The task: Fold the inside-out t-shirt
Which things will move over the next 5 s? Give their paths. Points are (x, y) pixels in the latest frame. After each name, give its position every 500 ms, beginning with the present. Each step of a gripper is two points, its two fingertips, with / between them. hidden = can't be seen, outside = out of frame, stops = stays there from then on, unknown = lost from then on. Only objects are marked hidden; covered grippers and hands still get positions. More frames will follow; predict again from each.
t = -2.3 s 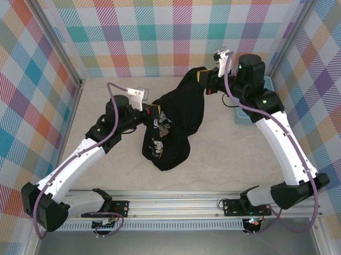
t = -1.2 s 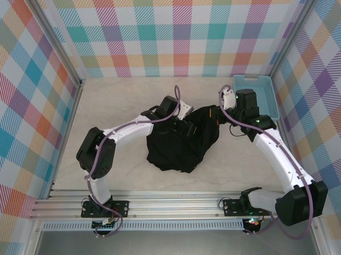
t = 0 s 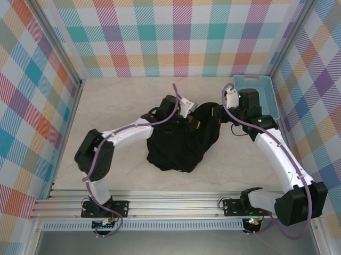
black t-shirt with floral print: (181, 140) (182, 127) (177, 132) (177, 129) (178, 124) (187, 115) (219, 93) (197, 119) (176, 136) (173, 137) (176, 137)
robot's left gripper: (199, 123)/(199, 123) (178, 99)/(178, 99) (172, 97)/(172, 97) (170, 97)/(170, 97) (168, 96)/(168, 96) (163, 74)/(163, 74) (190, 74)/(190, 74) (143, 82)/(143, 82) (132, 113)/(132, 113) stops
robot's right gripper: (214, 110)/(214, 110) (213, 94)/(215, 94) (209, 97)/(219, 96) (192, 124)/(202, 119) (190, 127)/(190, 127) (223, 73)/(223, 73) (259, 13)/(260, 13) (157, 60)/(162, 58) (177, 130)/(186, 126) (156, 163)/(161, 156) (172, 150)/(172, 150)

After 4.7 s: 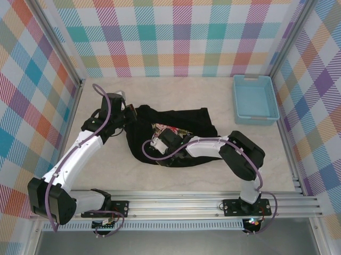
black t-shirt with floral print: (173, 137) (178, 137) (182, 137) (184, 137) (186, 137) (187, 138) (189, 138) (190, 138) (189, 138) (188, 136) (187, 135)
robot's left gripper: (132, 111)/(133, 111) (138, 117)/(138, 117) (145, 134)/(146, 134) (146, 133)/(146, 133) (143, 134)/(143, 134) (138, 135)/(147, 133) (167, 144)/(176, 146) (172, 136)/(172, 136) (170, 137)/(170, 137) (151, 129)/(155, 129) (156, 137)/(166, 140)
robot's right gripper: (159, 161)/(161, 158) (187, 141)/(187, 141) (187, 147)/(195, 142) (171, 151)/(176, 143) (172, 141)/(172, 141) (174, 126)/(174, 126) (175, 121)/(176, 121) (188, 119)/(196, 118) (180, 151)/(188, 145) (179, 137)/(179, 137) (179, 133)/(179, 133)

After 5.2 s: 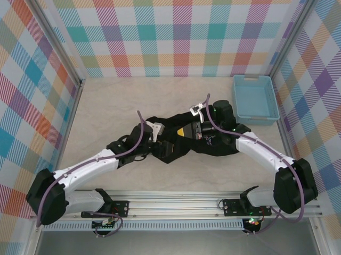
robot's left gripper: (161, 144)/(171, 147) (171, 138)/(171, 139) (174, 140)/(174, 140) (173, 141)/(173, 141) (157, 132)/(162, 133) (156, 134)/(163, 138) (168, 136)/(175, 140) (176, 137)/(176, 137) (173, 136)/(173, 136) (172, 134)/(172, 134) (171, 133)/(171, 133)
robot's right gripper: (179, 132)/(179, 132) (185, 132)/(185, 132) (186, 137)/(193, 133) (181, 145)/(187, 139) (183, 142)/(183, 141) (179, 137)/(180, 137) (179, 138)/(179, 138) (185, 137)/(185, 137) (191, 129)/(197, 127) (176, 145)/(180, 140) (181, 138)/(181, 138)

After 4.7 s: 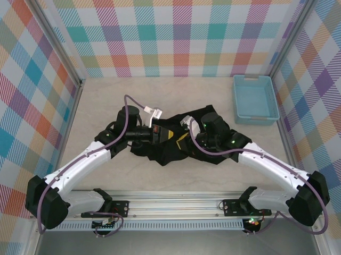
robot's left gripper: (172, 133)/(172, 133) (171, 133)/(171, 133) (166, 130)/(166, 130) (165, 131)/(165, 131) (166, 132)/(166, 132) (164, 131)/(164, 131) (159, 130)/(160, 131) (163, 135)/(169, 139) (172, 136)/(175, 138) (169, 130)/(169, 130) (167, 129)/(167, 129)
robot's right gripper: (177, 143)/(178, 141) (185, 137)/(185, 137) (185, 141)/(185, 141) (184, 143)/(188, 139) (174, 139)/(178, 133) (175, 136)/(175, 136) (184, 133)/(184, 133) (182, 131)/(182, 131) (182, 132)/(182, 132) (190, 123)/(193, 122) (186, 130)/(193, 124)

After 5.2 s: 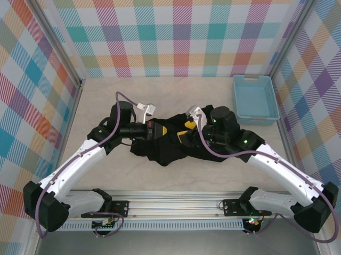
robot's left gripper: (166, 130)/(166, 130) (166, 129)/(166, 129) (166, 129)/(166, 129) (165, 130)/(165, 130) (165, 130)/(165, 130) (165, 130)/(165, 130) (161, 132)/(164, 133) (167, 136)/(174, 141) (168, 127)/(178, 133) (170, 129)/(170, 129) (174, 135)/(174, 135)
robot's right gripper: (178, 134)/(185, 125) (170, 141)/(176, 132) (170, 141)/(174, 132) (172, 135)/(172, 135) (171, 141)/(175, 133) (171, 137)/(171, 136) (184, 122)/(184, 122) (185, 128)/(185, 128) (184, 132)/(184, 132) (187, 130)/(187, 130) (190, 129)/(190, 129)

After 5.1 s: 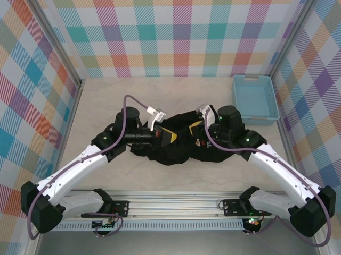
robot's left gripper: (176, 136)/(176, 136) (172, 137)/(172, 137) (167, 134)/(179, 142) (174, 133)/(175, 134) (174, 126)/(175, 126) (174, 127)/(174, 127) (173, 127)/(173, 127) (163, 124)/(163, 124) (161, 127)/(161, 127) (159, 126)/(159, 126) (164, 125)/(164, 125)
robot's right gripper: (190, 127)/(191, 127) (189, 127)/(190, 127) (184, 129)/(184, 128) (186, 130)/(186, 130) (193, 129)/(200, 125) (180, 140)/(183, 137) (179, 137)/(179, 137) (192, 131)/(192, 131) (196, 128)/(196, 128) (203, 122)/(203, 122) (210, 122)/(210, 122)

